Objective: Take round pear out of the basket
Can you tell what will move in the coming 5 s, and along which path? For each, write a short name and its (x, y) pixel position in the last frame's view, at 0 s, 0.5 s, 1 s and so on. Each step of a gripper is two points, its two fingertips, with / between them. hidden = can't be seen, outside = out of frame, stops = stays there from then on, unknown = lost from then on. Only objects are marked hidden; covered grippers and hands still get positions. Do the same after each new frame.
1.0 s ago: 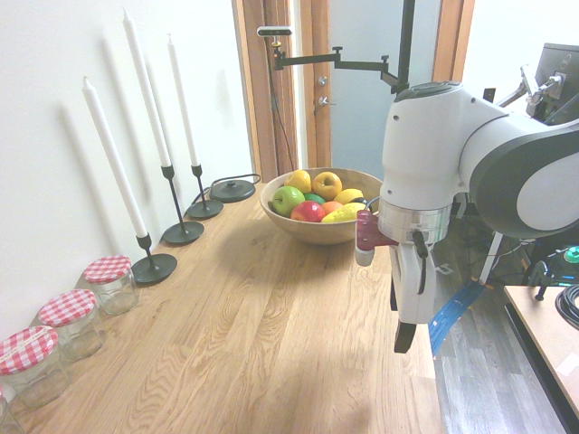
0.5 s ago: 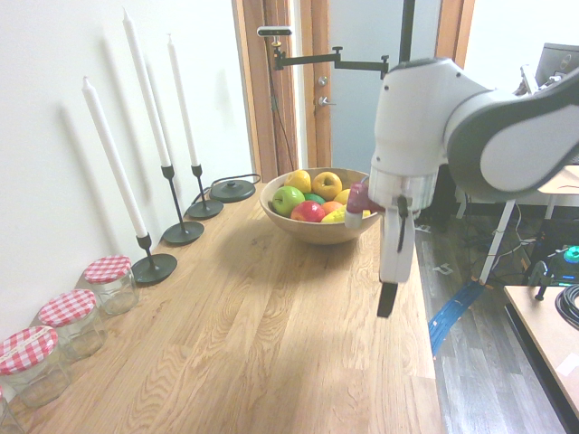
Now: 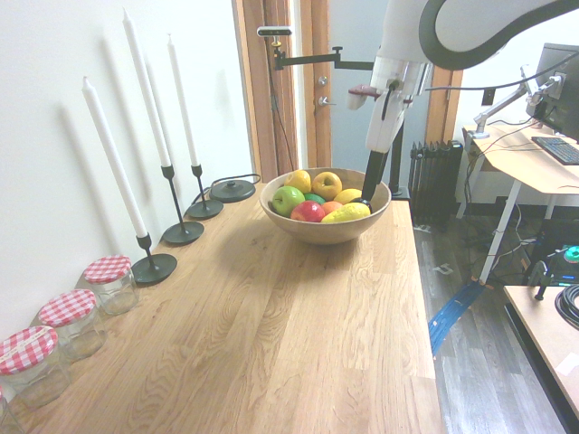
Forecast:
round yellow pear: (327, 186) (327, 186) (327, 186) (327, 186) (327, 186) (327, 186) (326, 186) (326, 187) (325, 185) (321, 170) (313, 163)
gripper: (375, 180)/(367, 195) (387, 133)/(376, 140) (360, 150)/(348, 157) (343, 165)/(331, 174) (339, 175)/(327, 184) (332, 175)/(320, 184) (328, 178)/(316, 187) (330, 182)/(319, 192) (330, 184)/(320, 192) (324, 161)/(315, 168) (312, 156)/(303, 165)

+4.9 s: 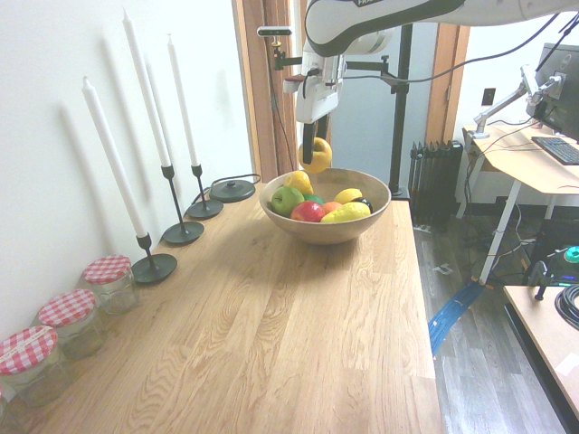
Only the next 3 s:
round yellow pear: (315, 155) (304, 199) (297, 233) (295, 251) (292, 267) (291, 278) (293, 282)
gripper: (318, 151)/(308, 159) (301, 200)/(292, 215) (297, 229)/(289, 247) (296, 242)/(288, 261) (292, 253)/(284, 273) (291, 266)/(284, 288) (293, 269)/(286, 291)

